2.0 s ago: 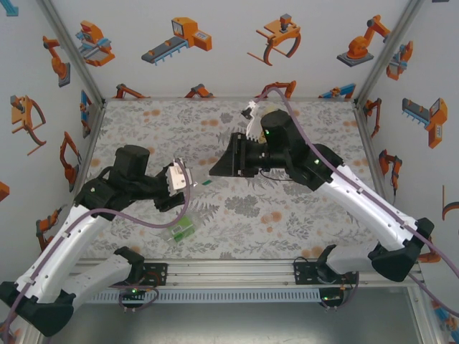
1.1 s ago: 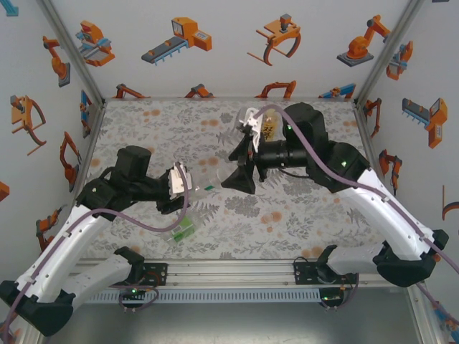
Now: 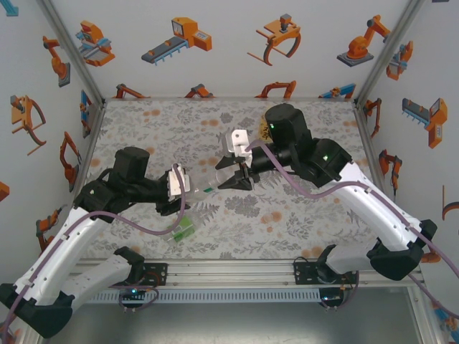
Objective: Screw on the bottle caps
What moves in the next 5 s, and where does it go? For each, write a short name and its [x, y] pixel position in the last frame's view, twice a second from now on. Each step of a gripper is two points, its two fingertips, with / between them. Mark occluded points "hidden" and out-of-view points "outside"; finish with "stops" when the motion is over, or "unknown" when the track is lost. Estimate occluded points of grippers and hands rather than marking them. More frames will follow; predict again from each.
clear bottle with teal label: [191, 188] [191, 190] [191, 190] [191, 189] [191, 189] [192, 187] [201, 181] [232, 165] [265, 151] [272, 149] [271, 150]
white bottle cap: [222, 176] [222, 177] [221, 178] [221, 176] [222, 174] [222, 173] [231, 165] [252, 148] [273, 133] stops
robot's left gripper: [194, 186]/[196, 202] [193, 188]/[195, 203] [191, 188]/[194, 203] [190, 187]/[194, 202] [190, 186]/[194, 201] [190, 186]/[194, 200] [190, 173]/[198, 201] [187, 170]/[198, 197] [182, 168]/[198, 185] [186, 179]/[200, 192] [184, 195]/[202, 204]
robot's right gripper: [214, 182]/[211, 164] [210, 174]/[212, 162] [217, 162]/[225, 164] [220, 161]/[228, 167] [220, 159]/[228, 165] [220, 158]/[228, 165] [226, 153]/[234, 160] [248, 129]/[259, 131] [269, 119]/[280, 118] [271, 120]/[283, 119] [269, 109]/[285, 109]

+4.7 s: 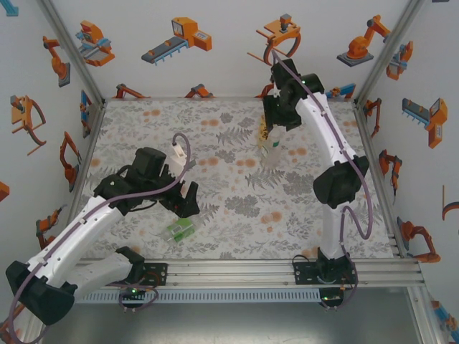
clear bottle with lime green label: [181, 228] [181, 228] [183, 229] [191, 218] hidden hidden hidden [185, 177] [181, 169] stops
robot's left gripper: [187, 186]/[202, 197] [183, 203]/[203, 211] [180, 221]/[199, 226] [188, 210]/[201, 212] [191, 215]/[205, 219] [191, 216]/[205, 220] [193, 214]/[205, 218] [184, 186]/[197, 188] [174, 173]/[187, 175] stops
robot's right gripper: [269, 118]/[284, 117] [269, 108]/[285, 108] [276, 117]/[292, 117] [276, 126]/[292, 126] [277, 134]/[293, 135] [280, 141]/[296, 143] [281, 150]/[295, 152] [266, 196]/[280, 196] [259, 199]/[272, 200] [261, 204]/[273, 206] [262, 204]/[273, 205]

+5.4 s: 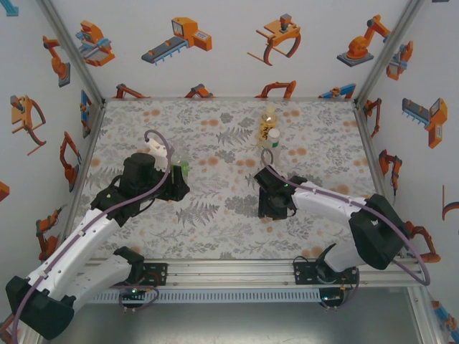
clear bottle with lime green label: [180, 166] [180, 166] [181, 166] [182, 166] [182, 166] [181, 167] [183, 171] [192, 187] [200, 199] [202, 200] [205, 200]
translucent bottle cap: [267, 219] [267, 220] [266, 217] [270, 215] [270, 215] [268, 216] [265, 213] [251, 194] [239, 179] [233, 184] [228, 189]
robot's left gripper: [175, 173]/[188, 176] [175, 173]/[188, 175] [176, 173]/[188, 175] [178, 173]/[190, 175] [177, 174]/[189, 175] [176, 175]/[189, 177] [178, 175]/[190, 178] [193, 182]/[199, 195] [197, 192]/[199, 209] stops
robot's right gripper: [262, 205]/[273, 207] [265, 207]/[271, 208] [258, 203]/[263, 204] [269, 204]/[280, 208] [265, 201]/[277, 203] [267, 205]/[276, 206] [266, 202]/[274, 203] [244, 168]/[252, 164] [229, 175]/[231, 165] [224, 185]/[225, 174] [219, 190]/[219, 178]

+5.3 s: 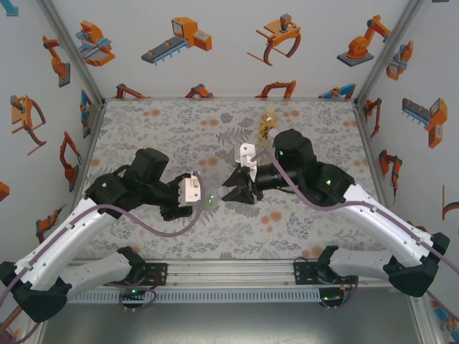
clear bottle with lime green label: [206, 201] [207, 199] [207, 198] [206, 196] [205, 193] [208, 190] [212, 190] [213, 193] stops
translucent bottle cap: [224, 191] [227, 191] [226, 189] [225, 186] [225, 183] [227, 180] [230, 179] [231, 182] [231, 184] stops
robot's left gripper: [199, 194]/[199, 211] [200, 193]/[201, 209] [202, 192]/[203, 209] [201, 189]/[203, 205] [200, 186]/[203, 202] [203, 185]/[206, 201] [213, 183]/[215, 200] [212, 185]/[213, 202] [210, 188]/[211, 204] [210, 189]/[211, 206] [208, 191]/[210, 208]
robot's right gripper: [218, 192]/[218, 180] [219, 191]/[220, 179] [220, 191]/[221, 178] [219, 180]/[223, 170] [226, 167]/[233, 171] [228, 165]/[235, 170] [226, 154]/[242, 156] [233, 174]/[243, 158] [227, 189]/[227, 171] [223, 189]/[222, 173] [219, 184]/[222, 173]

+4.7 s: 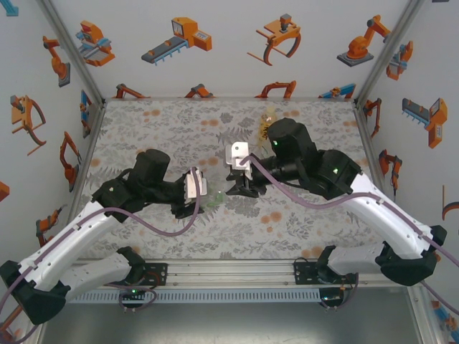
robot's left gripper: [210, 190]/[211, 207] [209, 189]/[210, 206] [210, 188]/[212, 204] [213, 189]/[214, 206] [214, 191]/[214, 208] [213, 191]/[213, 208] [211, 185]/[212, 202] [216, 182]/[217, 199] [218, 189]/[218, 206] stops
robot's right gripper: [220, 188]/[219, 176] [226, 171]/[233, 167] [239, 166]/[246, 171] [231, 173]/[239, 158] [229, 194]/[230, 178] [225, 192]/[226, 180] [230, 170]/[238, 169] [231, 161]/[244, 162] [229, 188]/[233, 167] [227, 196]/[226, 182] [226, 188]/[228, 176]

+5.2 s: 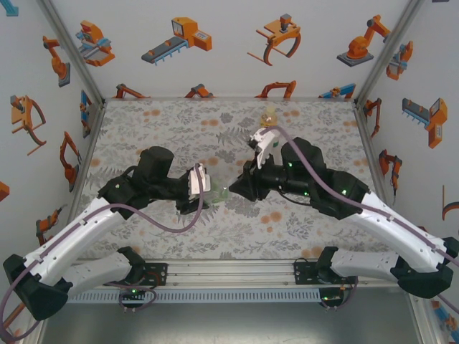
clear bottle with lime green label: [215, 195] [216, 191] [222, 190] [263, 178] [274, 173] stops
translucent bottle cap: [235, 186] [235, 181] [239, 180] [271, 166] [276, 161] stops
robot's left gripper: [214, 186]/[215, 202] [214, 181]/[216, 197] [212, 172]/[216, 199] [205, 174]/[211, 204] [203, 174]/[211, 205] [203, 174]/[210, 204] [201, 174]/[210, 203] [189, 165]/[204, 189] [152, 158]/[176, 167] [141, 158]/[165, 160] [138, 163]/[161, 164]
robot's right gripper: [229, 173]/[235, 166] [241, 164]/[248, 168] [244, 164]/[251, 169] [269, 153]/[278, 155] [274, 147]/[283, 148] [273, 148]/[282, 148] [270, 147]/[283, 147] [283, 131]/[309, 133] [310, 161]/[336, 165] [308, 162]/[332, 166] [308, 163]/[332, 166]

